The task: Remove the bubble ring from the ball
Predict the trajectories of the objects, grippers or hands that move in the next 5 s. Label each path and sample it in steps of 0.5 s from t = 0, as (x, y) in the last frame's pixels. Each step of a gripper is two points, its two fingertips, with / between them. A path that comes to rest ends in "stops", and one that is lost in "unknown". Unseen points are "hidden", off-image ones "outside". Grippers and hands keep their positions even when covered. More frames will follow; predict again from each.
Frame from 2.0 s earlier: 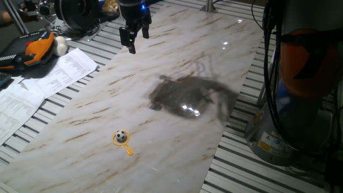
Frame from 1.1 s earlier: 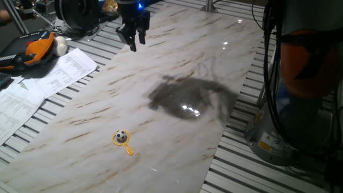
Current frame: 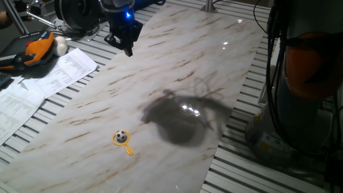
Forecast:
gripper: (129, 53)/(129, 53) (127, 54)/(127, 54) (127, 54)/(127, 54) (127, 55)/(129, 54) (126, 55)/(128, 54) (123, 66)/(128, 64) (114, 79)/(123, 75) (107, 93)/(117, 89) (108, 95)/(117, 92) stops

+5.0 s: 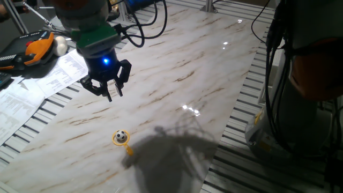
gripper: (110, 97)/(119, 93) (110, 97)/(119, 93) (112, 109)/(121, 105) (114, 123)/(123, 119) (115, 128)/(125, 124) (116, 129)/(125, 126) (116, 130)/(125, 126) (116, 130)/(125, 126) (115, 132)/(124, 127) (113, 135)/(122, 130) (110, 141)/(124, 134)

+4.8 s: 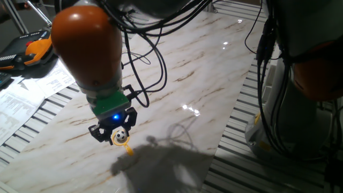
yellow bubble ring: (123, 142) (123, 142) (123, 142) (123, 142) (123, 142) (123, 142) (123, 142) (124, 142) (123, 141) (121, 137) (120, 131)
gripper: (111, 140)/(125, 133) (110, 144)/(124, 137) (113, 145)/(127, 139) (117, 147)/(130, 141) (119, 148)/(132, 141) (121, 147)/(130, 143) (122, 147)/(130, 143) (124, 146)/(128, 144) (123, 145)/(127, 143) (121, 143)/(125, 141) (120, 137)/(123, 135)

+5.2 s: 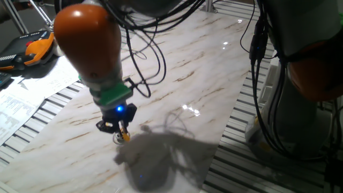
yellow bubble ring: (120, 128) (121, 116) (125, 110) (129, 107) (134, 105) (138, 103) (139, 103) (139, 105) (141, 107) stops
gripper: (120, 132)/(123, 130) (122, 120)/(125, 118) (128, 113)/(131, 111) (132, 109)/(135, 106) (137, 106)/(139, 104) (142, 104)/(144, 102) (143, 104)/(145, 102) (143, 104)/(145, 102) (141, 105)/(146, 100) (134, 104)/(139, 98) (122, 107)/(127, 102)

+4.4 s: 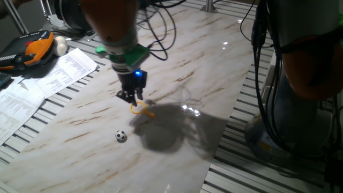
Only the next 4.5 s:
gripper: (136, 104)/(140, 99) (122, 107)/(128, 102) (118, 113)/(124, 107) (121, 109)/(126, 104) (133, 105)/(138, 101) (133, 105)/(139, 100) (133, 105)/(139, 100) (133, 105)/(139, 100) (134, 104)/(140, 98) (137, 88)/(143, 83)

